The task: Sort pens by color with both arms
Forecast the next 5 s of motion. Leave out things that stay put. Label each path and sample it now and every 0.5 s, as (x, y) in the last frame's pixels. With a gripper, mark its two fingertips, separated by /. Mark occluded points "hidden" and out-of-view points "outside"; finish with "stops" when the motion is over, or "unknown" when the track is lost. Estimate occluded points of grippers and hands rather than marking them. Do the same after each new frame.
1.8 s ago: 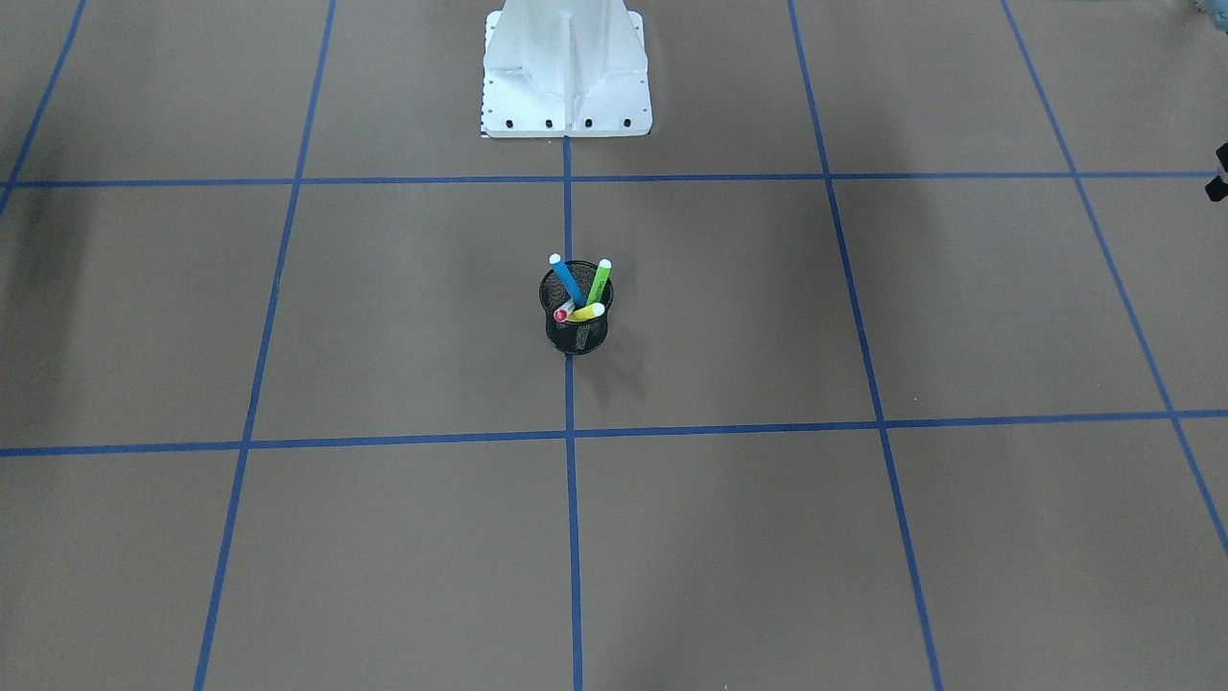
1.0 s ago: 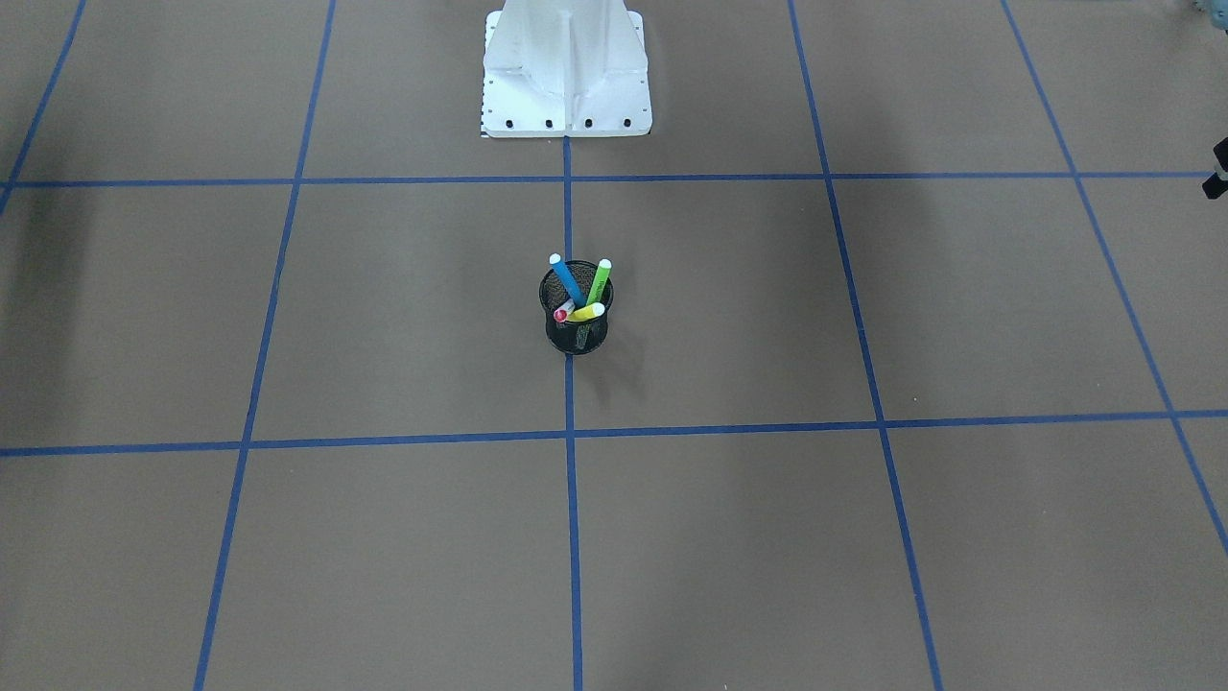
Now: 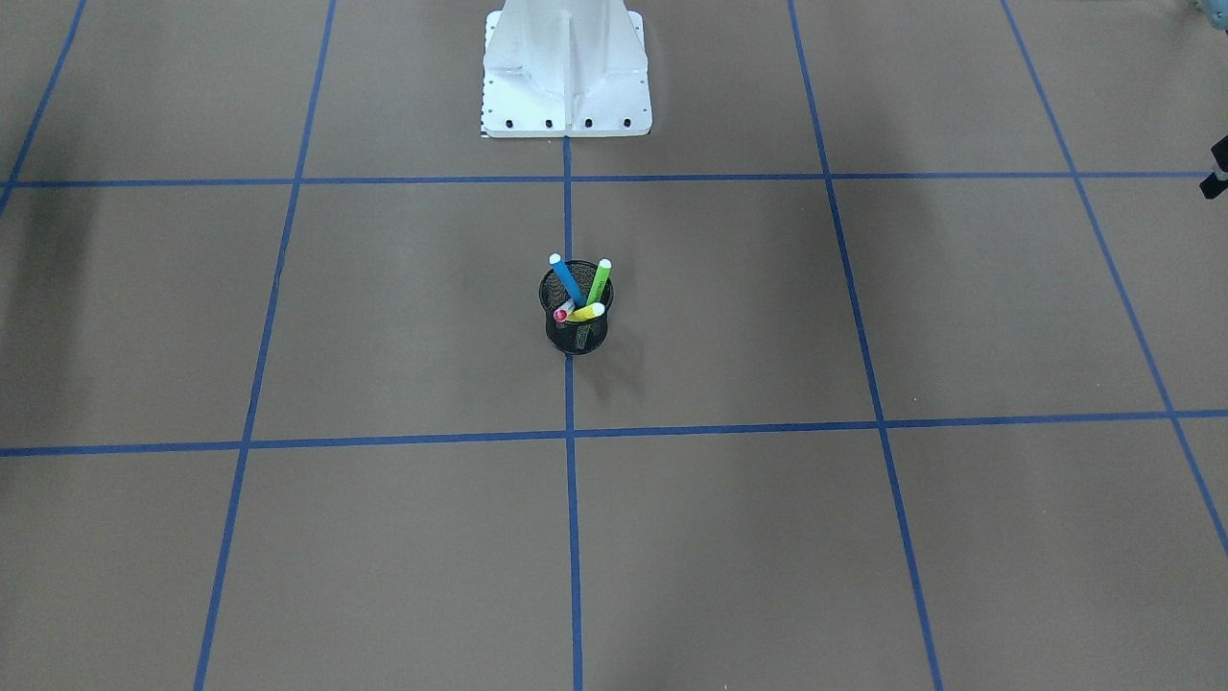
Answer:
robot's right gripper: outside outside outside outside (101, 281)/(29, 305) (334, 258)/(268, 278) (495, 218)/(435, 244) (549, 218)/(508, 237) (572, 226)/(531, 245) (571, 249)/(533, 265) (567, 262)/(528, 276)

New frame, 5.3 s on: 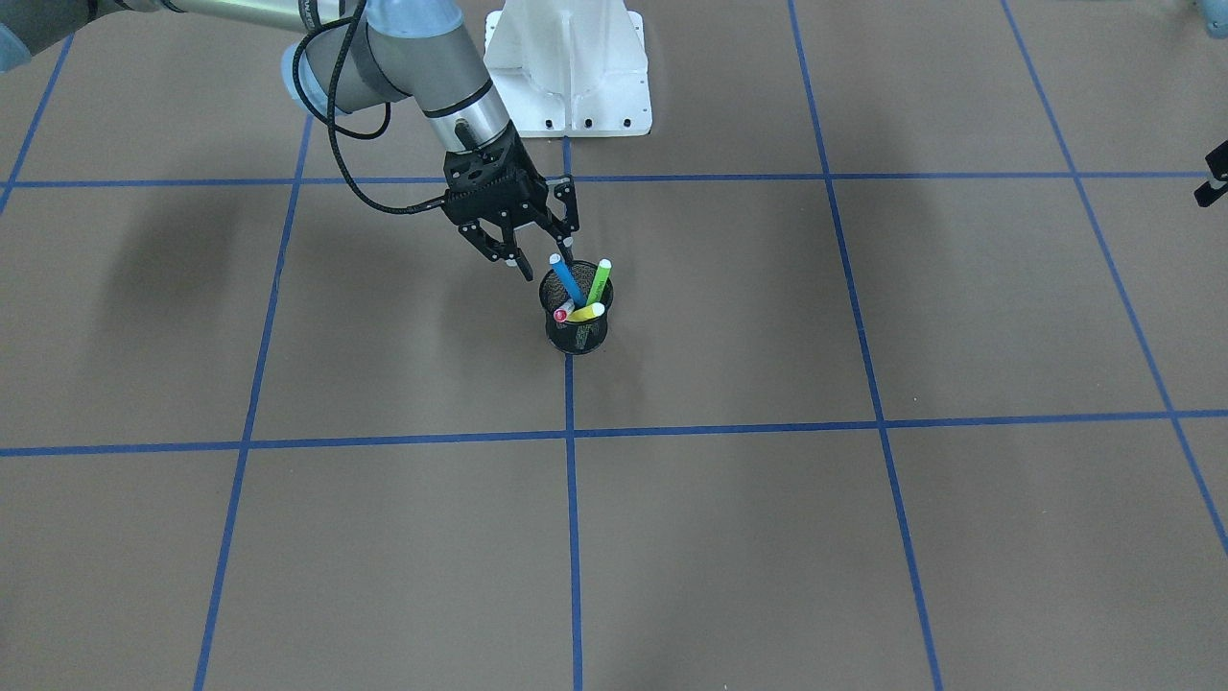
blue pen: (572, 294) (572, 294) (571, 292) (562, 277) (554, 261) (531, 269) (483, 316) (436, 363) (429, 429) (442, 502) (457, 490)
robot's right gripper: (570, 264)/(533, 278) (575, 264)/(542, 277) (570, 266)/(552, 273) (570, 261)/(558, 266) (558, 243)/(545, 249) (524, 207)/(510, 213) (477, 216)/(463, 221) (416, 333)/(400, 335) (405, 441)/(389, 440) (449, 455)/(434, 454) (476, 448)/(462, 447)

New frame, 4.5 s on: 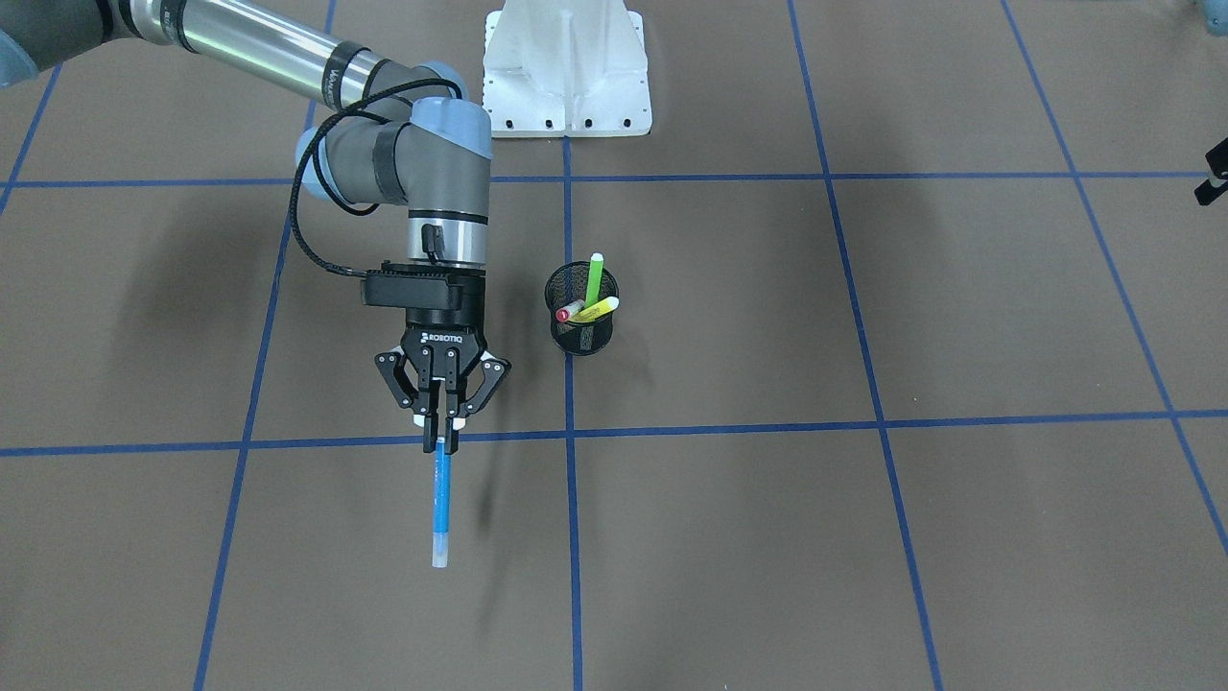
blue pen: (441, 503) (456, 491) (471, 478) (489, 473) stops
robot's left gripper: outside/(1205, 198) outside/(1204, 197) outside/(1204, 197) outside/(1203, 194) outside/(1203, 193) (1219, 223)/(1142, 216) (1029, 260)/(950, 253) (837, 256)/(756, 251) (679, 293)/(600, 286) (613, 313)/(543, 307) (594, 307)/(542, 304)
robot's right gripper: (447, 455)/(432, 453) (475, 448)/(461, 448) (477, 435)/(463, 435) (482, 430)/(456, 431) (491, 416)/(448, 418) (475, 376)/(398, 386) (348, 380)/(264, 393) (123, 364)/(26, 387) (15, 330)/outside (8, 325)/outside (2, 324)/outside

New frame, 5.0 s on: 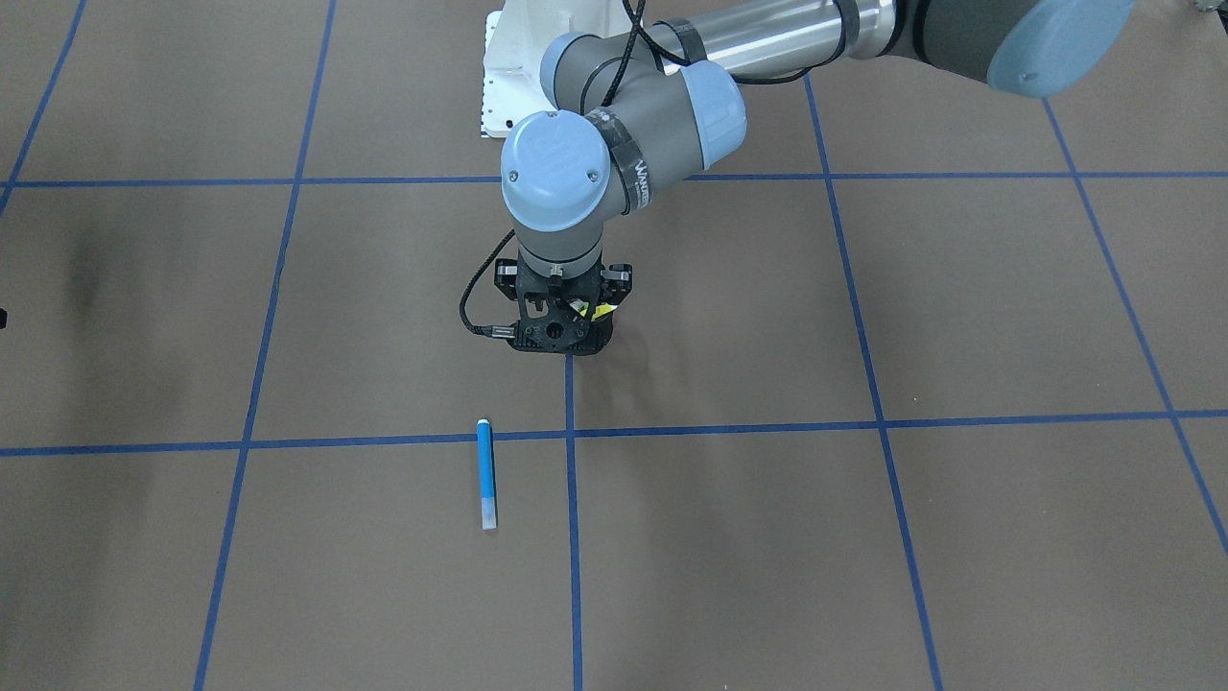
red and white marker: (576, 311) hidden hidden hidden hidden hidden hidden (576, 457) (578, 476) (581, 506) (569, 507)
robot's left gripper: (593, 307)/(542, 304) (591, 316)/(544, 313) (581, 319)/(552, 317) (575, 322)/(561, 321) (572, 311)/(558, 310) (571, 282)/(555, 281) (574, 310)/(556, 308) (594, 412)/(575, 411) (587, 470)/(568, 470) (590, 477)/(571, 478) (584, 480)/(567, 481)

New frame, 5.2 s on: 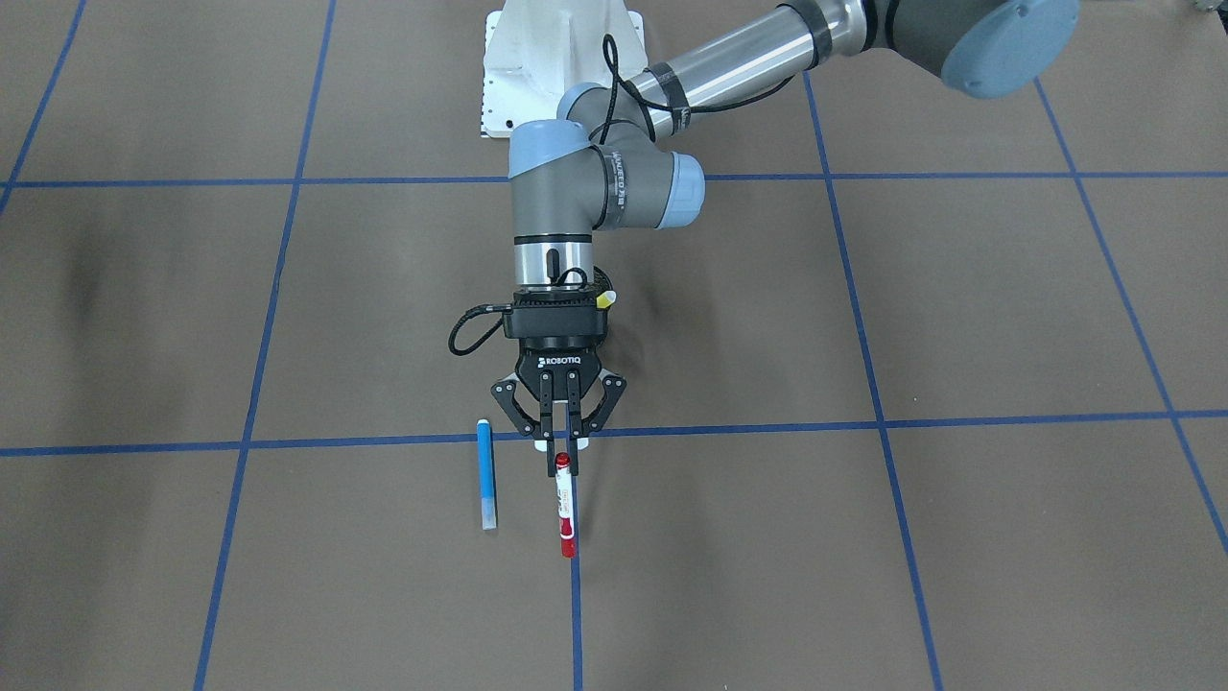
red and white marker: (564, 505) (558, 509) (551, 513) (545, 516) (545, 484) stops
robot's left gripper: (573, 476)/(557, 477) (559, 476)/(542, 476) (556, 484)/(540, 484) (553, 486)/(536, 486) (576, 482)/(516, 484) (564, 464)/(477, 461) (612, 448)/(517, 439) (801, 421)/(708, 403) (975, 405)/(887, 387) (1069, 399)/(981, 379) (1073, 397)/(985, 378)
robot's right gripper: outside outside outside outside outside outside outside (119, 345)/(26, 366) (377, 308)/(297, 324) (530, 245)/(461, 262) (573, 234)/(517, 248)

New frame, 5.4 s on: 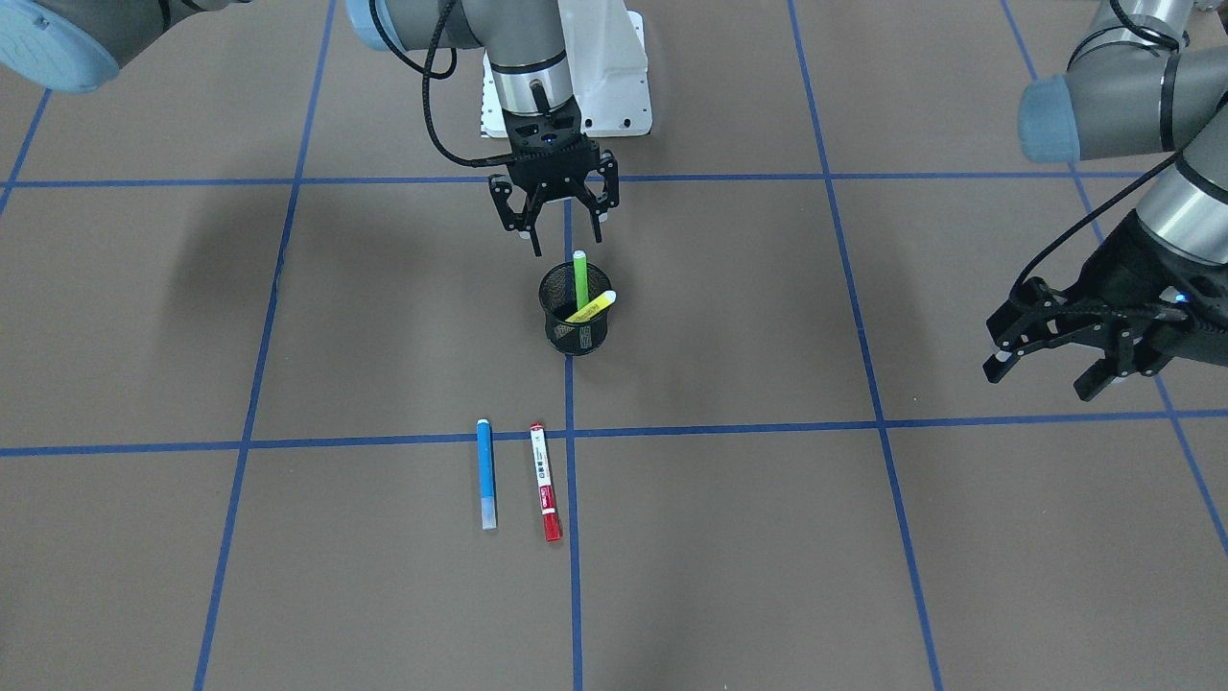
green pen: (581, 294) (581, 294) (581, 294) (581, 293) (580, 288) (573, 274) (554, 241) (558, 268) (586, 358) (613, 448) (627, 493)
robot's right gripper: (595, 241)/(541, 254) (603, 252)/(555, 263) (600, 256)/(561, 265) (592, 261)/(566, 267) (585, 263)/(572, 266) (567, 235)/(553, 238) (538, 185)/(523, 189) (563, 203)/(548, 206) (623, 335)/(607, 337) (639, 439)/(623, 441) (629, 451)/(614, 452)

